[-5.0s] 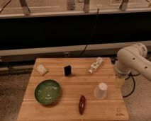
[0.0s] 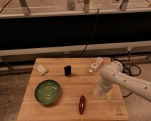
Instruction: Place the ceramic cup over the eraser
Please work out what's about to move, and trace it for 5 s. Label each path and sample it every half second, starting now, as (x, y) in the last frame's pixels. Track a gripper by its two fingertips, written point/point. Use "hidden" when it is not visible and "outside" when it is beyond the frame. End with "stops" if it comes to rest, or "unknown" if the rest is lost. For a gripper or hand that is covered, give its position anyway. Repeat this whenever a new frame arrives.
translucent white cup: (101, 91) (101, 91) (101, 92) (101, 92) (101, 93) (101, 93) (102, 94) (102, 94) (102, 95) stops
robot's right gripper: (107, 100)/(96, 85) (107, 100)/(96, 86) (107, 100)/(95, 86) (107, 100)/(95, 87) (107, 101)/(95, 87) (107, 101)/(95, 88) (107, 101)/(95, 88) (108, 102)/(95, 88) (107, 101)/(96, 90) (103, 97)/(100, 94) (102, 96)/(101, 95)

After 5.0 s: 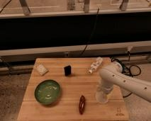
translucent white cup: (102, 96) (101, 92) (99, 88) (98, 85) (97, 81) (95, 78) (94, 74) (92, 70) (91, 67) (90, 63) (88, 60)
robot's right gripper: (102, 96)/(101, 95) (103, 95)/(102, 95) (104, 93)/(103, 92) (102, 89)/(102, 88) (103, 86)/(102, 85) (102, 83)/(101, 82) (101, 78)/(100, 77) (99, 73)/(98, 72) (96, 67)/(95, 67) (90, 63)/(89, 63) (86, 61)/(85, 61)

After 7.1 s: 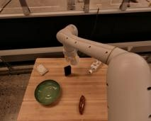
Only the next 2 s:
translucent white cup: (73, 59) (73, 58) (72, 55) (71, 54) (70, 54)
robot's right gripper: (72, 63)/(71, 63) (72, 62)/(71, 62) (71, 60)/(70, 60) (71, 57)/(70, 57) (69, 58)/(68, 58)

